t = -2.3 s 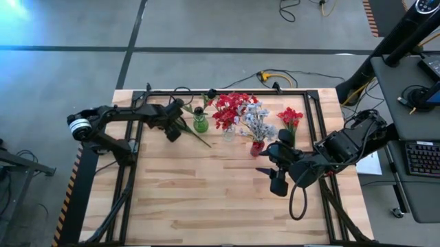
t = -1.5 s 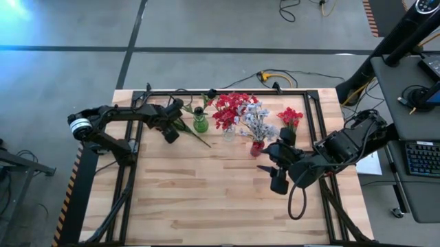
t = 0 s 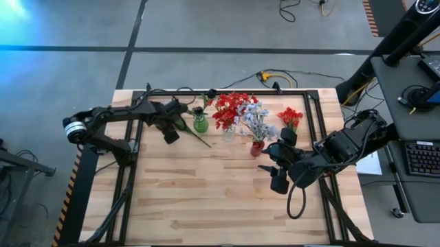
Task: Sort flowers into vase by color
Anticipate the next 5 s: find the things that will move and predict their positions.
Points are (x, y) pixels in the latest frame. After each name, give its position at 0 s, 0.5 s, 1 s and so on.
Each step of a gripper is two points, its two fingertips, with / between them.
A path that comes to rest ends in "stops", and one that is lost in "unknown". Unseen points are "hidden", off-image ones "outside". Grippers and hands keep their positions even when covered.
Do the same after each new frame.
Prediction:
robot's left gripper: (168, 126)/(169, 129) (170, 118)/(173, 126) (171, 119)/(174, 127) (170, 123)/(172, 126) (166, 129)/(166, 131) (162, 136)/(163, 137) (163, 137)/(163, 139) (160, 131)/(161, 134) (159, 123)/(162, 130) (164, 123)/(167, 131) (179, 125)/(180, 134)
robot's right gripper: (259, 166)/(262, 153) (259, 166)/(262, 153) (259, 167)/(262, 155) (259, 168)/(262, 155) (259, 168)/(262, 156) (259, 168)/(262, 156) (259, 168)/(262, 156) (259, 169)/(262, 156) (258, 165)/(261, 153) (246, 161)/(249, 147) (243, 162)/(246, 149)

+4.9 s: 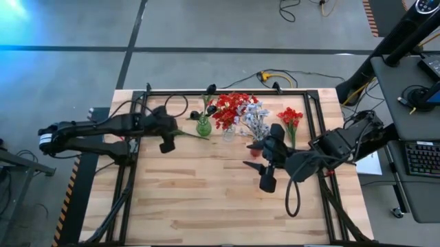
pale blue flower bunch with long green stem: (173, 128) (173, 128) (173, 128) (173, 128) (173, 128) (173, 129) (171, 133) (170, 140) (174, 147) (183, 154) (191, 162)
green glass vase with black tulips: (204, 122) (204, 122) (204, 122) (204, 122) (204, 122) (204, 122) (205, 116) (205, 111) stops
robot's left gripper: (176, 125)/(178, 133) (181, 128)/(184, 137) (182, 126)/(185, 136) (178, 127)/(182, 136) (180, 128)/(183, 137) (181, 131)/(183, 137) (181, 133)/(181, 134) (179, 135)/(179, 135) (184, 148)/(184, 148) (190, 155)/(190, 155) (197, 167)/(197, 167)
robot's right gripper: (244, 161)/(247, 148) (242, 166)/(245, 153) (245, 175)/(246, 162) (246, 177)/(247, 164) (245, 177)/(247, 163) (245, 177)/(247, 164) (245, 177)/(247, 163) (245, 177)/(247, 163) (245, 177)/(247, 163) (245, 177)/(247, 163) (237, 184)/(239, 171)

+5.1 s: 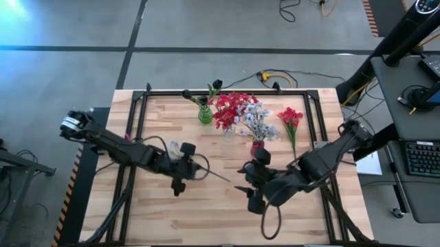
pale blue flower bunch with long green stem: (193, 163) (195, 163) (197, 169) (199, 174) (201, 180) (200, 184) (208, 172) (222, 167) (235, 163) (243, 167) (241, 186)
robot's left gripper: (199, 168)/(199, 168) (208, 172)/(208, 172) (216, 185)/(216, 185) (218, 186)/(218, 186) (219, 189)/(219, 189) (220, 190)/(219, 192) (205, 186)/(205, 193) (181, 184)/(182, 194) (178, 177)/(179, 187) (192, 195)/(191, 204) (207, 174)/(205, 184)
robot's right gripper: (235, 186)/(238, 173) (227, 201)/(232, 183) (224, 198)/(228, 182) (223, 196)/(227, 182) (225, 193)/(226, 188) (226, 192)/(227, 191) (232, 182)/(232, 181) (237, 171)/(237, 171) (240, 168)/(240, 167) (253, 168)/(253, 168) (245, 181)/(245, 181)

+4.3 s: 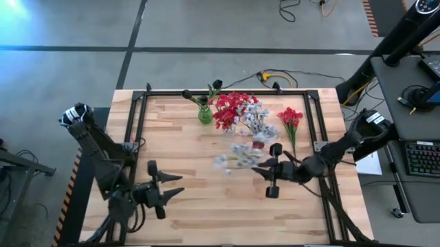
pale blue flower bunch with long green stem: (243, 160) (242, 179) (237, 200) (225, 211) (226, 210) (234, 199) (249, 193) (250, 193) (259, 179) (270, 162) (280, 145)
robot's left gripper: (182, 178)/(184, 188) (203, 182)/(201, 192) (216, 176)/(213, 186) (230, 187)/(225, 200) (233, 192)/(231, 197) (233, 191)/(233, 191) (230, 175)/(230, 175) (230, 175)/(230, 175) (231, 175)/(230, 175) (230, 173)/(229, 180) (221, 159)/(220, 172)
robot's right gripper: (250, 166)/(250, 165) (250, 175)/(250, 175) (233, 189)/(234, 188) (225, 194)/(225, 194) (225, 194)/(225, 193) (227, 192)/(229, 184) (226, 192)/(232, 176) (221, 186)/(227, 172) (224, 181)/(226, 177) (234, 172)/(234, 171) (263, 143)/(264, 142)

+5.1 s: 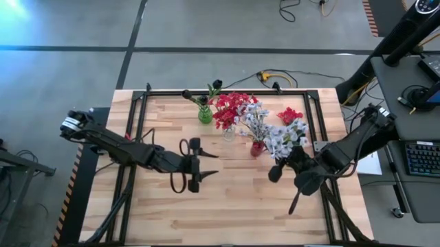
pale blue flower bunch with long green stem: (283, 142) (282, 143) (282, 144) (283, 144) (283, 146) (283, 148) (280, 150) stops
robot's left gripper: (219, 158)/(218, 170) (214, 156)/(214, 168) (215, 156)/(214, 169) (215, 156)/(215, 169) (215, 156)/(215, 169) (215, 156)/(215, 169) (215, 156)/(215, 169) (215, 156)/(215, 169) (216, 157)/(215, 169) (226, 164)/(225, 175) (227, 162)/(227, 173)

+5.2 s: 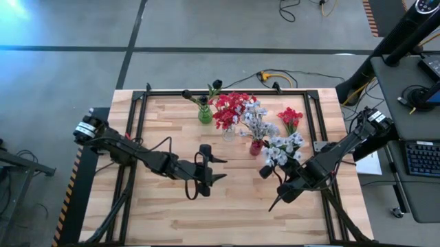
pale blue flower bunch with long green stem: (279, 150) (280, 145) (278, 146) (276, 148) (273, 145) (270, 142) (269, 140) (267, 138) (265, 135) (263, 132) (262, 132)
robot's right gripper: (263, 141)/(264, 141) (263, 138)/(263, 138) (262, 139)/(263, 139) (262, 140)/(262, 139) (260, 140)/(261, 140) (259, 139)/(260, 139) (259, 139)/(259, 139) (258, 140)/(259, 140) (258, 138)/(258, 138) stops

